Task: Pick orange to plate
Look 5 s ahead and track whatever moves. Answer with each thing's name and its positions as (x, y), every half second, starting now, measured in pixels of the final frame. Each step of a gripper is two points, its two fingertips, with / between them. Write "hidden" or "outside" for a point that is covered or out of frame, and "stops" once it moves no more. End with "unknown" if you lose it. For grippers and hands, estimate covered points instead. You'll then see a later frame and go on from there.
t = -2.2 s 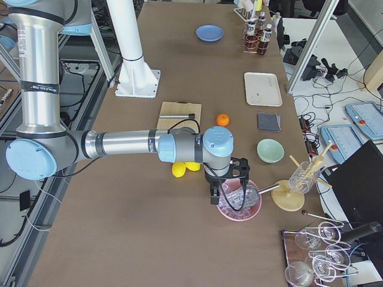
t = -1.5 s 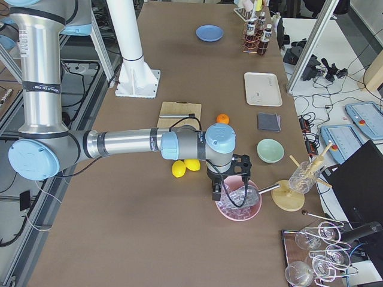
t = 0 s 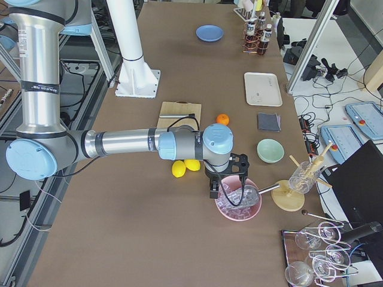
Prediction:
robot's left gripper: outside outside outside outside outside outside outside outside outside/(220, 1) (221, 13)/(219, 16) (219, 21)/(217, 25)
robot's right gripper: (215, 173)/(214, 194) (216, 172)/(215, 194) (216, 173)/(215, 194) (216, 173)/(215, 195) (216, 173)/(214, 195) (216, 173)/(215, 195) (216, 173)/(215, 195) (217, 172)/(216, 193) (221, 165)/(221, 185) (227, 155)/(227, 175) (231, 140)/(230, 158)

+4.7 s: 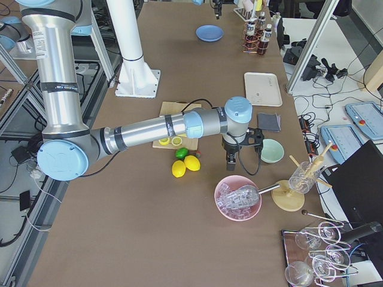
robot's left gripper: (220, 17)/(218, 21) (219, 24)/(216, 27) (216, 25)/(214, 29) (214, 28)/(211, 32) (212, 31)/(210, 33) (211, 31)/(211, 31) (213, 27)/(213, 27) (216, 26)/(216, 26) (216, 39)/(216, 39) (215, 58)/(215, 58) (206, 71)/(206, 71)
robot's right gripper: (229, 148)/(229, 167) (231, 136)/(231, 154) (233, 130)/(233, 147) (233, 126)/(233, 143) (232, 123)/(232, 139) (232, 122)/(232, 138) (234, 119)/(233, 135) (233, 112)/(233, 127) (229, 106)/(230, 119) (227, 104)/(227, 116) (224, 104)/(225, 116)

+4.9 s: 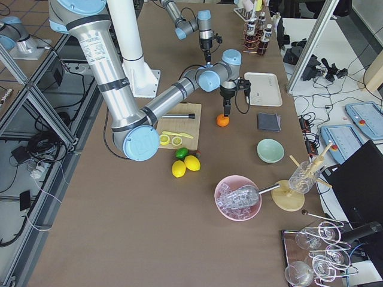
orange: (223, 120) (223, 120) (223, 120) (223, 120) (223, 120) (223, 120) (223, 120) (221, 109) (219, 97) (218, 85) (212, 84)
robot's left gripper: (208, 68)/(208, 69) (200, 76)/(200, 76) (205, 73)/(205, 74) (210, 66)/(213, 68) (211, 65)/(214, 68) (211, 65)/(214, 68) (211, 65)/(214, 68) (212, 65)/(215, 68) (220, 60)/(220, 64) (233, 46)/(233, 51) (231, 37)/(229, 41)
robot's right gripper: (225, 104)/(226, 116) (223, 104)/(223, 116) (222, 105)/(222, 117) (222, 108)/(222, 120) (221, 112)/(221, 124) (220, 114)/(220, 125) (222, 114)/(223, 126) (224, 115)/(224, 124) (228, 100)/(228, 109) (220, 81)/(219, 89) (207, 78)/(207, 86)

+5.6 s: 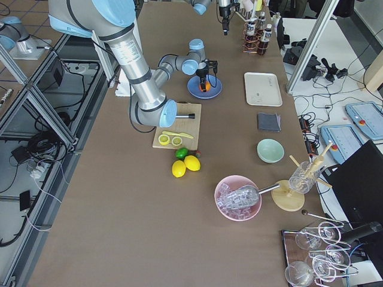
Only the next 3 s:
robot's left gripper: (228, 32)/(226, 36) (230, 24)/(228, 29) (232, 5)/(229, 11) outside outside outside outside
robot's right gripper: (205, 84)/(205, 91) (209, 78)/(208, 87) (217, 65)/(215, 75) (226, 82)/(226, 95) (230, 119)/(233, 135) (221, 160)/(225, 181) (216, 181)/(219, 203)

